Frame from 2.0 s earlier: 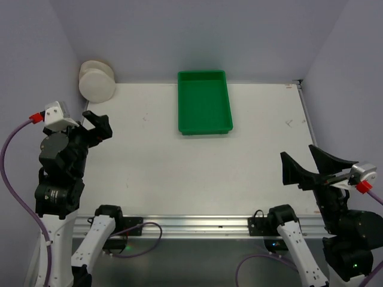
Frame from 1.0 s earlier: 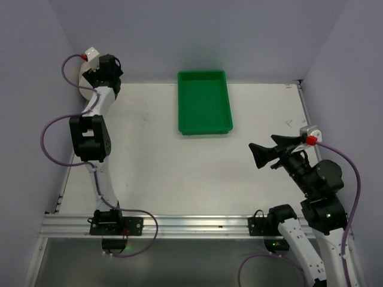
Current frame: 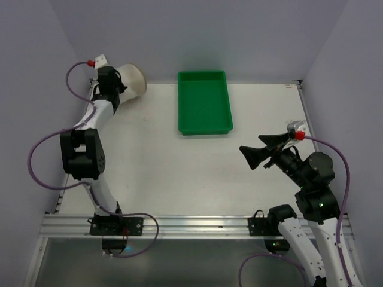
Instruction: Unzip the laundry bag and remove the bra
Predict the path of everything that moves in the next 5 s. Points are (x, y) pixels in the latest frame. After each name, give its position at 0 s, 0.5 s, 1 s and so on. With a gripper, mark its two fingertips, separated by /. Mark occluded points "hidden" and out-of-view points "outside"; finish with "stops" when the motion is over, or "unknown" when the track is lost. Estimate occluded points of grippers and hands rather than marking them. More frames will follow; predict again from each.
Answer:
white mesh laundry bag: (124, 84) (176, 145) (182, 166) (166, 155) (167, 155) (170, 156) (174, 155) (177, 154) (179, 153) (180, 154) (181, 155)
robot's left gripper: (120, 84)/(120, 84) (163, 141)/(163, 141) (169, 161)/(169, 161) (146, 147)/(165, 144) (174, 139)/(189, 140) (179, 145)/(179, 145) (179, 145)/(179, 145) (177, 144)/(177, 144) (180, 144)/(180, 144) stops
robot's right gripper: (240, 146)/(258, 135) (235, 150)/(250, 140) (223, 154)/(238, 149) (213, 162)/(228, 159) (216, 158)/(231, 156) (215, 159)/(230, 156) (207, 159)/(220, 156) (207, 163)/(215, 157) (202, 162)/(209, 153) stops

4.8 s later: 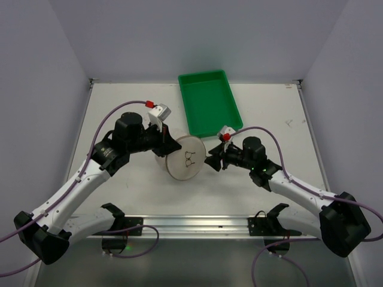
white mesh laundry bag: (181, 155) (181, 155) (182, 154) (184, 163) (185, 167) (186, 165) (187, 164) (188, 164) (190, 163) (191, 160) (189, 159)
robot's left gripper: (181, 146)/(181, 146) (181, 146)/(181, 146) (180, 143)/(180, 143) (163, 136)/(182, 141) (152, 166)/(169, 159) (167, 173)/(179, 165) (171, 150)/(186, 145) (162, 159)/(177, 151) (179, 160)/(179, 160) (179, 158)/(179, 158) (171, 142)/(186, 141)
robot's right gripper: (203, 160)/(208, 153) (204, 159)/(206, 156) (205, 159)/(206, 158) (203, 166)/(203, 166) (193, 172)/(194, 172) (197, 173)/(197, 172) (196, 178)/(197, 178) (192, 176)/(193, 176) (195, 176)/(195, 175) (213, 166)/(213, 166) (191, 177)/(192, 176)

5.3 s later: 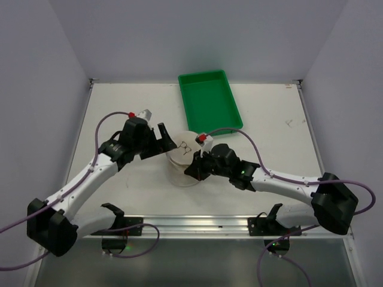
white mesh laundry bag: (186, 158) (187, 159) (189, 160) (188, 158) (185, 155) (181, 152) (182, 153) (185, 154) (181, 154) (178, 153) (179, 152)
robot's left gripper: (158, 152)/(176, 146) (172, 161)/(178, 157) (178, 158)/(178, 158) (174, 160)/(174, 160) (166, 143)/(183, 139) (163, 159)/(175, 154) (171, 158)/(171, 158) (170, 161)/(170, 161) (162, 140)/(180, 135) (151, 160)/(166, 152) (167, 161)/(167, 161)
robot's right gripper: (185, 172)/(185, 171) (181, 173)/(182, 173) (210, 161)/(210, 160) (210, 164)/(210, 164) (185, 175)/(185, 174) (173, 171)/(174, 171) (189, 170)/(190, 170) (208, 164)/(209, 163) (183, 179)/(184, 178) (173, 173)/(173, 173) (175, 172)/(176, 172)

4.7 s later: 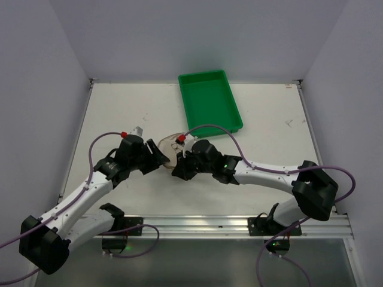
white mesh laundry bag: (178, 152) (181, 151) (181, 153) (186, 157) (186, 157) (186, 157) (186, 157) (186, 157) (189, 157) (197, 158) (200, 160)
robot's left gripper: (159, 165)/(168, 160) (171, 158)/(171, 158) (170, 165)/(170, 165) (161, 164)/(172, 162) (155, 155)/(168, 152) (134, 149)/(146, 143) (137, 159)/(149, 153) (147, 157)/(157, 153) (159, 151)/(169, 147) (167, 149)/(177, 146) (166, 150)/(175, 147)
robot's right gripper: (172, 173)/(173, 173) (198, 158)/(198, 157) (206, 160)/(206, 160) (203, 178)/(208, 175) (198, 157)/(215, 148) (157, 158)/(175, 145) (164, 155)/(171, 151) (170, 151)/(170, 151) (194, 146)/(195, 146) (224, 152)/(232, 152) (203, 148)/(221, 144)

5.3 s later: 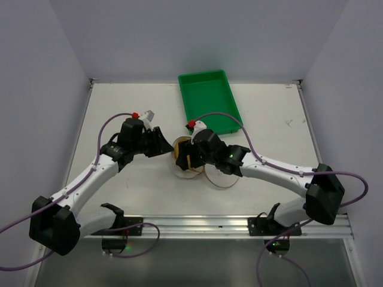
yellow bra: (186, 154) (186, 155) (185, 157) (184, 156) (194, 136) (202, 104) (203, 92) stops
robot's left gripper: (167, 150)/(173, 149) (170, 152)/(170, 152) (169, 155)/(169, 155) (168, 154)/(168, 154) (167, 156)/(167, 156) (167, 157)/(167, 157) (167, 162)/(167, 162) (166, 163)/(166, 163) (166, 163)/(166, 163) stops
robot's right gripper: (177, 162)/(190, 157) (172, 157)/(184, 154) (174, 155)/(185, 153) (180, 157)/(180, 157) (187, 137)/(188, 137) (201, 79)/(201, 79) (200, 74)/(201, 74) (193, 85)/(206, 85) (197, 92)/(214, 87) (177, 160)/(189, 152) (176, 167)/(191, 156)

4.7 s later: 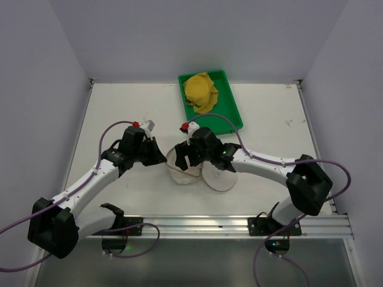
white mesh laundry bag: (200, 168) (200, 169) (199, 172) (191, 167) (188, 165) (190, 170) (203, 181) (204, 181) stops
robot's left gripper: (166, 160)/(166, 160) (166, 160)/(166, 160) (166, 160)/(166, 160) (166, 161)/(166, 161) (169, 169)/(169, 169) (172, 168)/(172, 168) stops
robot's right gripper: (176, 163)/(189, 155) (177, 170)/(192, 159) (184, 167)/(184, 167) (179, 157)/(179, 157) (178, 160)/(178, 160) (182, 163)/(182, 163) (175, 166)/(189, 155) (176, 169)/(191, 160) (176, 171)/(191, 163) (178, 172)/(190, 166) (187, 169)/(188, 168)

